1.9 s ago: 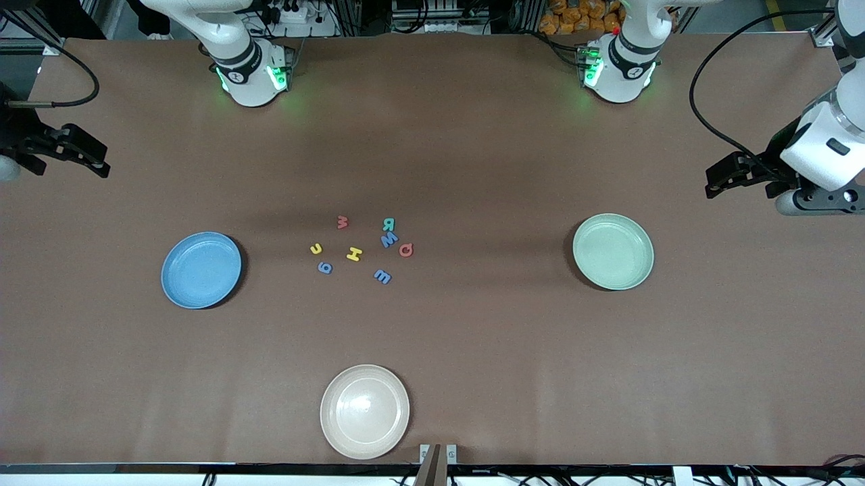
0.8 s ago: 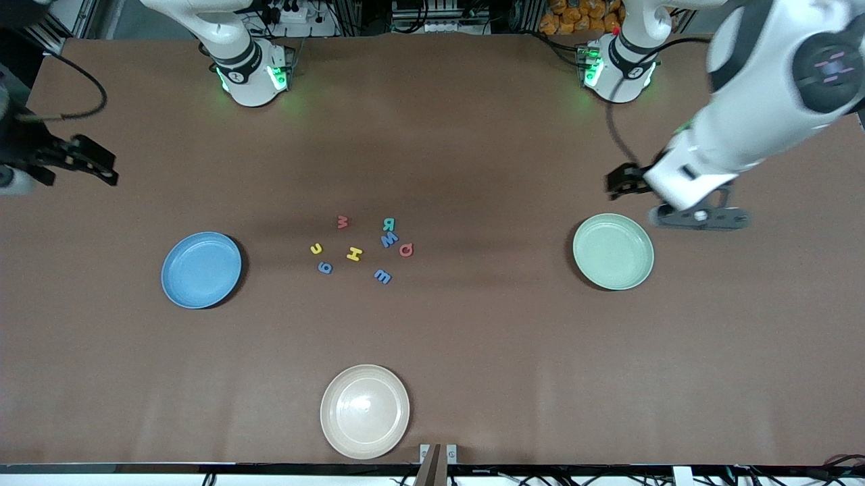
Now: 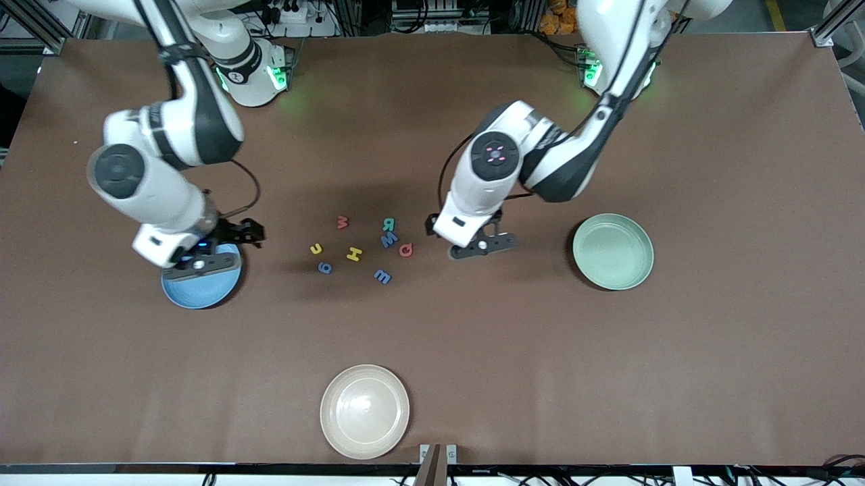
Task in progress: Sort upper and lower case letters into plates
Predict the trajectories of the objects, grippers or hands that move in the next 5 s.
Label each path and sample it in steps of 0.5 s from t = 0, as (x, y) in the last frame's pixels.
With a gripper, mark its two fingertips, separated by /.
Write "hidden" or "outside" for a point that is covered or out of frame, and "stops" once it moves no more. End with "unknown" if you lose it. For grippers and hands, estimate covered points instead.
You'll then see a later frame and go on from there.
yellow letter u: (316, 248) (316, 248) hidden hidden hidden hidden hidden hidden (205, 270) (202, 269) hidden
robot's left gripper: (439, 234)/(477, 226) (404, 251)/(436, 239) (391, 253)/(425, 250) (392, 250)/(422, 248) (399, 249)/(416, 248) (401, 249)/(414, 248) (434, 258)/(448, 257) (519, 254)/(534, 255) (582, 246)/(597, 249) (583, 232)/(596, 235) (569, 229)/(604, 236)
robot's right gripper: (215, 253)/(257, 244) (275, 250)/(310, 239) (296, 250)/(328, 239) (299, 249)/(331, 238) (303, 251)/(327, 242) (310, 251)/(321, 247) (288, 263)/(298, 261) (238, 267)/(248, 266) (196, 263)/(208, 264) (185, 263)/(220, 266) (233, 269)/(266, 279)

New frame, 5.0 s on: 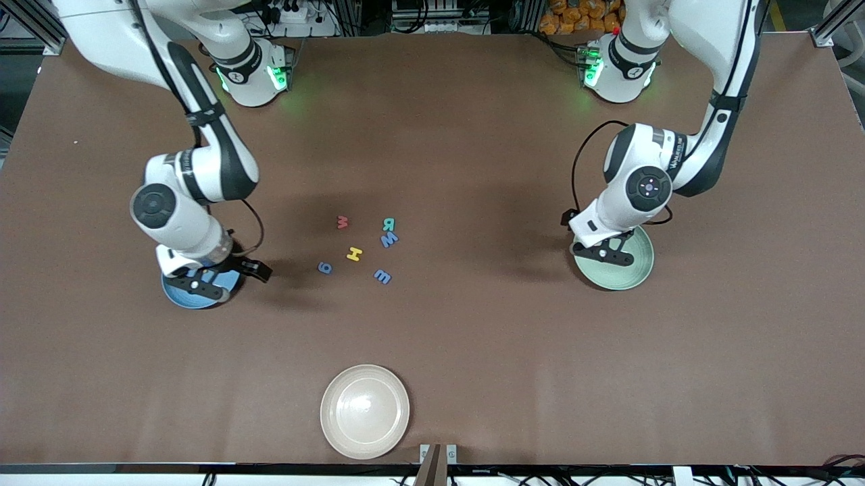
robot's left gripper: (569, 229)/(604, 236) (483, 226)/(520, 227) (431, 238)/(467, 232) (411, 241)/(445, 229) (398, 253)/(425, 233) (376, 248)/(404, 229) (378, 248)/(401, 236) (379, 250)/(399, 240) (380, 249)/(393, 242) (383, 247)/(397, 240) (392, 250)/(406, 242)
robot's right gripper: (233, 269)/(266, 279) (287, 271)/(317, 286) (312, 261)/(341, 276) (310, 260)/(340, 273) (307, 262)/(337, 275) (316, 263)/(338, 274) (322, 265)/(333, 270) (290, 269)/(302, 273) (194, 277)/(207, 281) (181, 270)/(201, 276) (172, 268)/(206, 278)

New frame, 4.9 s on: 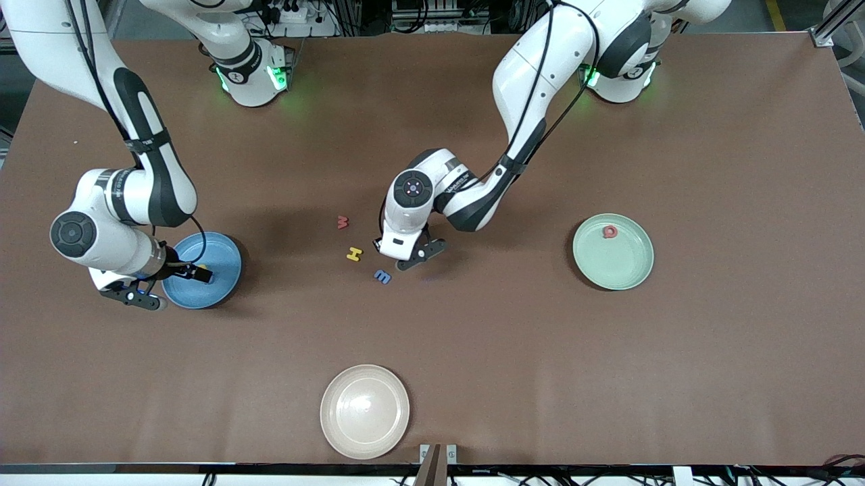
robot's left gripper: (390, 249)/(404, 241) (396, 247)/(411, 239) (444, 250)/(461, 243) (515, 259)/(533, 256) (585, 256)/(603, 257) (595, 249)/(612, 250) (592, 249)/(608, 250) (590, 250)/(610, 251) (588, 251)/(610, 252) (582, 253)/(614, 256) (567, 260)/(604, 263)
robot's right gripper: (172, 268)/(206, 278) (179, 271)/(213, 279) (236, 281)/(274, 281) (309, 288)/(345, 276) (367, 286)/(397, 269) (367, 286)/(397, 269) (372, 284)/(390, 274) (365, 290)/(374, 285) (296, 304)/(307, 301) (188, 305)/(200, 305) (177, 279)/(188, 280)

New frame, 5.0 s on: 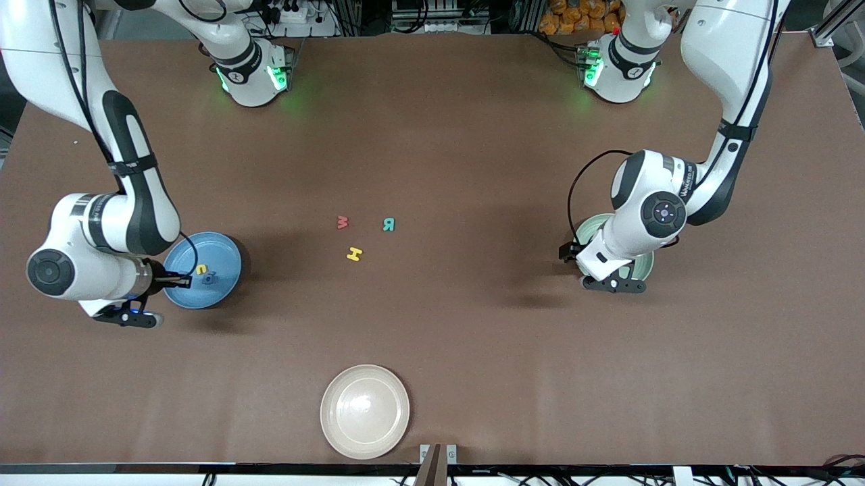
robot's left gripper: (567, 260)/(604, 263) (546, 260)/(584, 261) (485, 255)/(524, 255) (412, 226)/(450, 227) (392, 221)/(426, 221) (376, 227)/(410, 226) (380, 235)/(412, 235) (380, 231)/(408, 229) (383, 230)/(403, 228) (381, 226)/(401, 224) (383, 225)/(396, 224)
robot's right gripper: (177, 279)/(188, 280) (169, 271)/(200, 275) (162, 270)/(199, 276) (166, 258)/(202, 263) (161, 248)/(197, 252) (157, 241)/(194, 244) (157, 233)/(195, 236) stops

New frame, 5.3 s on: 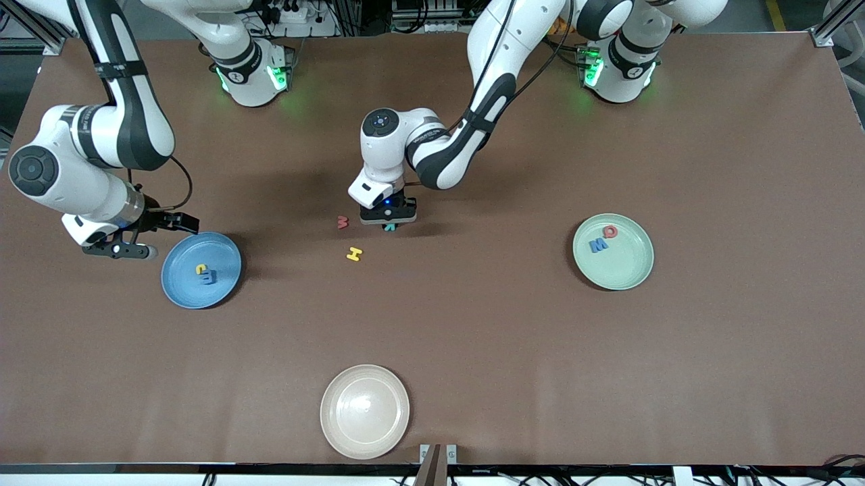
teal letter R: (389, 225) (397, 227) hidden hidden hidden hidden hidden hidden hidden (597, 231) (597, 231)
red letter w: (342, 221) (342, 221) (342, 221) (342, 221) hidden (342, 221) (342, 221) hidden hidden hidden (230, 259)
robot's left gripper: (384, 225)/(395, 224) (403, 227)/(413, 226) (425, 234)/(435, 233) (478, 242)/(490, 241) (542, 236)/(554, 237) (583, 237)/(594, 239) (592, 232)/(603, 234) (587, 231)/(617, 236) (571, 237)/(607, 241) (493, 249)/(530, 252) (413, 253)/(449, 262)
robot's right gripper: (157, 227)/(195, 230) (187, 229)/(225, 228) (247, 225)/(284, 222) (294, 230)/(328, 229) (317, 225)/(350, 227) (326, 222)/(358, 223) (332, 222)/(355, 223) (339, 222)/(348, 223) (293, 244)/(302, 244) (207, 257)/(217, 257) (194, 254)/(221, 254)

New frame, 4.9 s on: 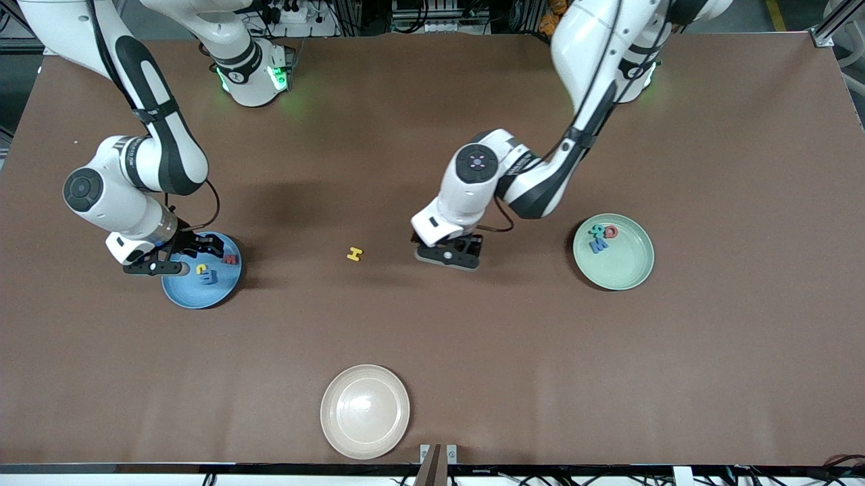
robot's left gripper: (424, 249)/(460, 258) (378, 256)/(411, 270) (358, 245)/(388, 259) (343, 244)/(375, 259) (346, 242)/(374, 257) (343, 244)/(367, 257) (347, 248)/(366, 258) (349, 251)/(363, 258) (351, 252)/(362, 258) (344, 251)/(355, 257) (354, 253)/(366, 258)
robot's right gripper: (196, 254)/(220, 254) (177, 254)/(213, 254) (144, 229)/(182, 229) (90, 209)/(135, 209) (53, 194)/(107, 191) (25, 173)/(87, 171) stops

